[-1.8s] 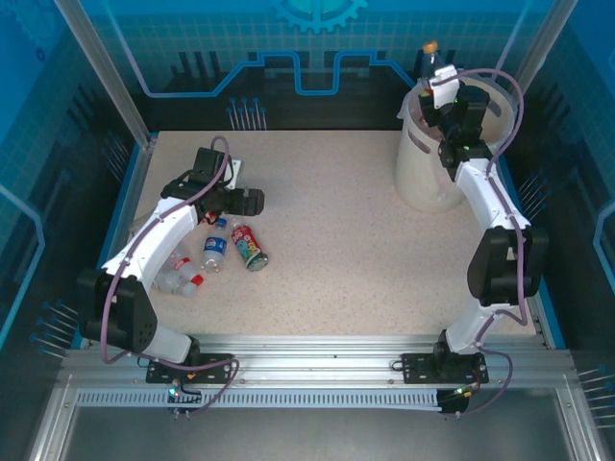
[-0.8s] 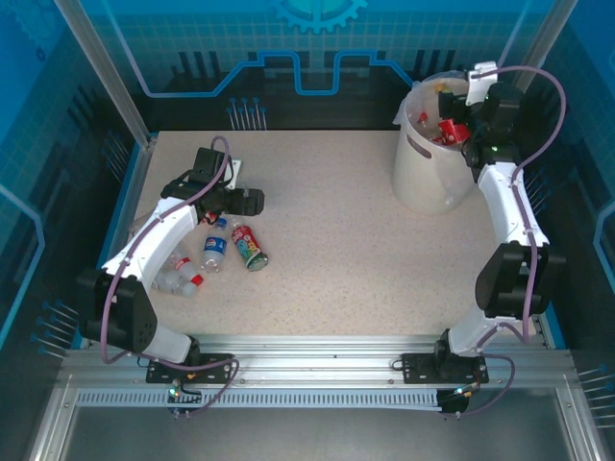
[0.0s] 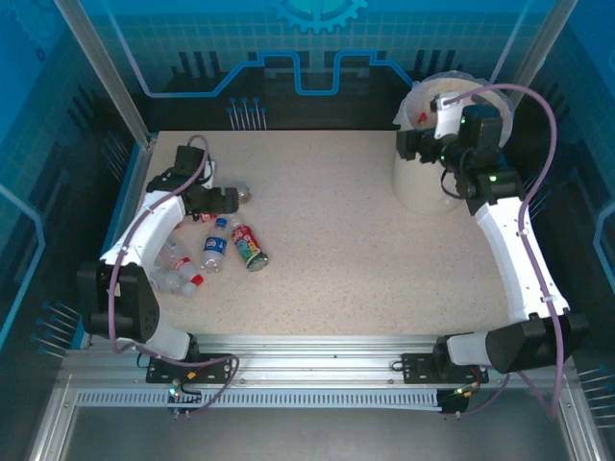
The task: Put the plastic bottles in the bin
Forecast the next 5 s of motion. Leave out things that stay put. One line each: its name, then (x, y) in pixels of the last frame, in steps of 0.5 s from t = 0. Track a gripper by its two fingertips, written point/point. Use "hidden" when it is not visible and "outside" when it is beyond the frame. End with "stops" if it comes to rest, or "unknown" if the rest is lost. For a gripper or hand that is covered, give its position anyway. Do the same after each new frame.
red-capped cola bottle: hidden (169, 209) (169, 209) (171, 206) (173, 199) (183, 174) (209, 149) (273, 170) (307, 191) (327, 189) (359, 154)
robot's left gripper: (196, 204)/(231, 203) (149, 184)/(184, 185) (152, 199)/(185, 203) (156, 201)/(184, 205) (166, 203)/(186, 205) (161, 172)/(180, 169) (229, 159)/(241, 151) (297, 181)/(304, 173) (307, 193)/(318, 190) (321, 198)/(332, 203) (319, 193)/(334, 200)
robot's right gripper: (403, 133)/(439, 126) (380, 192)/(409, 187) (388, 204)/(416, 201) (390, 206)/(419, 202) (392, 207)/(421, 204) (392, 209)/(420, 205) (351, 208)/(370, 201) (308, 210)/(318, 202) (332, 176)/(347, 170) (312, 178)/(328, 175) (311, 178)/(322, 176)

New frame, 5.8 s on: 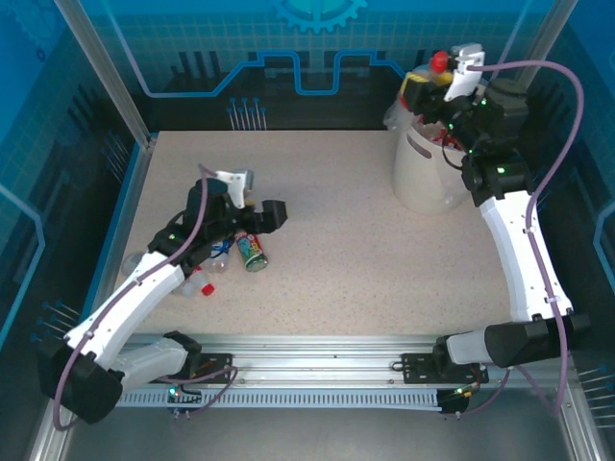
red-capped cola bottle: (411, 97) (425, 108) (439, 118) (449, 128) (453, 135) (455, 137) stops
robot's left gripper: (255, 206)/(285, 207) (216, 234)/(244, 222) (189, 235)/(218, 219) (180, 242)/(212, 227) (175, 245)/(208, 229) (158, 255)/(191, 235) (130, 281)/(148, 249) (141, 288)/(153, 258) (149, 291)/(156, 266) (133, 264)/(141, 240) (141, 279)/(152, 247)
robot's right gripper: (409, 76)/(431, 71) (451, 57)/(477, 53) (432, 104)/(453, 100) (441, 113)/(460, 111) (435, 126)/(461, 124) (431, 117)/(467, 113) (410, 125)/(446, 119) (396, 146)/(430, 140) (394, 149)/(427, 144) (382, 162)/(413, 155) (379, 169)/(410, 162)

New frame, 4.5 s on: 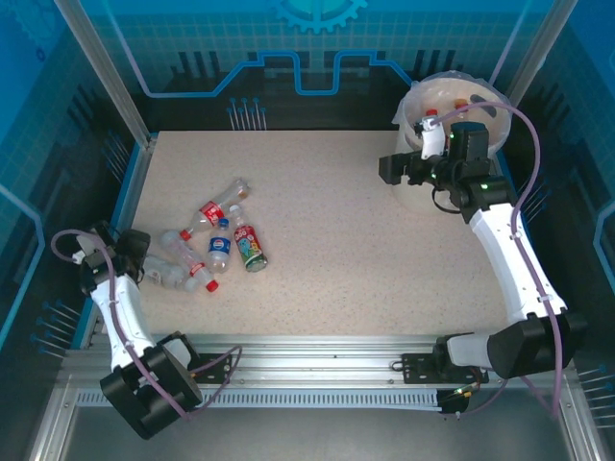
white-capped clear bottle: (161, 272) (161, 273) (161, 270) (171, 246) (230, 217) (271, 205) (283, 195) (302, 179) (417, 79) (446, 91) (457, 104)
robot's left gripper: (133, 264)/(141, 240) (141, 279)/(152, 247) (147, 280)/(152, 259) (136, 257)/(143, 236) (225, 203)/(234, 190) (269, 194)/(278, 184) (274, 189)/(284, 177) (255, 183)/(270, 165) (205, 229)/(229, 210) (195, 253)/(221, 231) (192, 263)/(214, 238)
robot's right gripper: (382, 161)/(413, 154) (379, 169)/(410, 162) (379, 175)/(409, 168) (366, 181)/(395, 172) (314, 208)/(335, 193) (283, 213)/(302, 204) (274, 214)/(287, 210) (294, 198)/(307, 194) (402, 101)/(427, 94) (442, 98)/(467, 93) (441, 126)/(463, 125)

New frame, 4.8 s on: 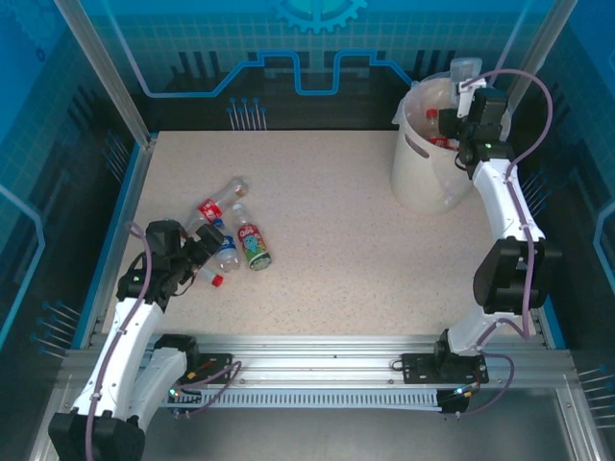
white-capped clear bottle: (463, 99) (448, 111) (432, 123) (423, 130) stops
red-capped frosted bottle: (184, 267) (184, 267) (184, 267) (184, 267) (184, 267) (185, 267) (197, 254) (227, 224) (274, 210) (303, 216) (311, 217)
robot's left gripper: (193, 260)/(216, 236) (191, 264)/(213, 238) (177, 272)/(204, 248) (172, 277)/(198, 252) (179, 273)/(197, 249) (187, 279)/(199, 259) (187, 278)/(196, 263) (189, 235)/(198, 223) (277, 217)/(287, 216) (304, 220)/(313, 223) (312, 223)/(321, 226)
robot's right gripper: (448, 114)/(471, 112) (442, 125)/(466, 125) (447, 109)/(480, 110) (440, 118)/(473, 118) (416, 161)/(447, 159) (413, 166)/(443, 164) (409, 167)/(438, 165) (384, 175)/(411, 170) (330, 189)/(350, 183) (306, 190)/(322, 187) (301, 188)/(311, 188)

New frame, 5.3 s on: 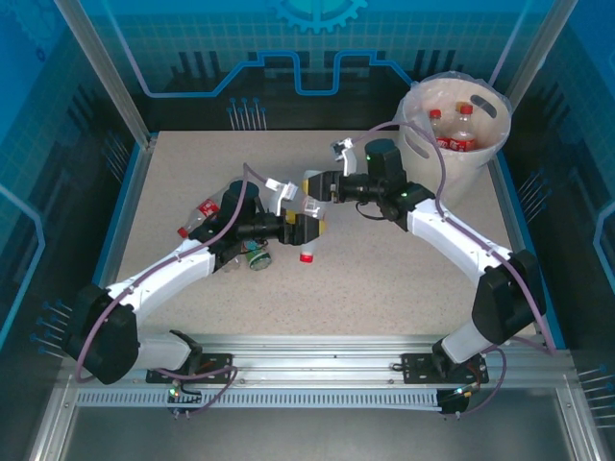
red-capped cola bottle: (462, 140) hidden hidden (462, 140) hidden (476, 142) hidden hidden hidden (476, 140) (476, 140)
red-capped frosted bottle: (312, 215) (378, 119) (411, 118) (445, 117) (454, 125) (455, 131) (454, 135) stops
robot's left gripper: (308, 220)/(325, 226) (282, 222)/(305, 227) (259, 226)/(285, 220) (226, 238)/(254, 223) (212, 249)/(241, 235) (211, 252)/(241, 237) (210, 255)/(240, 241) (208, 258)/(238, 244) (203, 250)/(234, 235) (207, 255)/(235, 242) (214, 268)/(239, 256)
robot's right gripper: (304, 186)/(314, 185) (372, 97)/(388, 91) (464, 41)/(489, 36) (452, 73)/(471, 69) (444, 98)/(460, 96) (443, 109)/(463, 107) (434, 110)/(462, 108) (432, 104)/(468, 101) (437, 103)/(477, 99) (402, 158)/(436, 155) (391, 175)/(423, 172)

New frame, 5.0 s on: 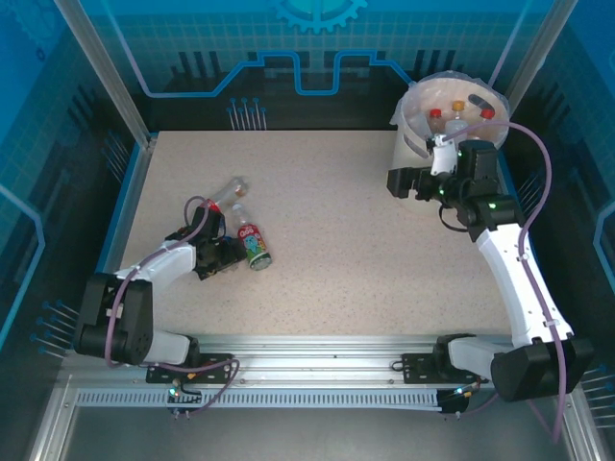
blue Pepsi bottle: (225, 246) (224, 245) (243, 224) (287, 222) (307, 222) (307, 220) (309, 209) (346, 156) (402, 113) (437, 108) (438, 114)
robot's left gripper: (214, 268)/(239, 256) (217, 267)/(236, 258) (228, 246)/(246, 240) (290, 236)/(305, 238) (302, 236)/(317, 240) (300, 233)/(316, 237) (294, 229)/(318, 234) (271, 241)/(299, 243) (246, 262)/(277, 254) (241, 264)/(273, 255) (240, 265)/(272, 256)
robot's right gripper: (391, 175)/(423, 173) (387, 181)/(419, 179) (361, 185)/(389, 179) (315, 195)/(336, 191) (302, 202)/(318, 202) (305, 200)/(314, 201) (306, 197)/(315, 198) (333, 149)/(347, 146) (430, 72)/(455, 66) (435, 92)/(455, 85) (432, 91)/(451, 84)

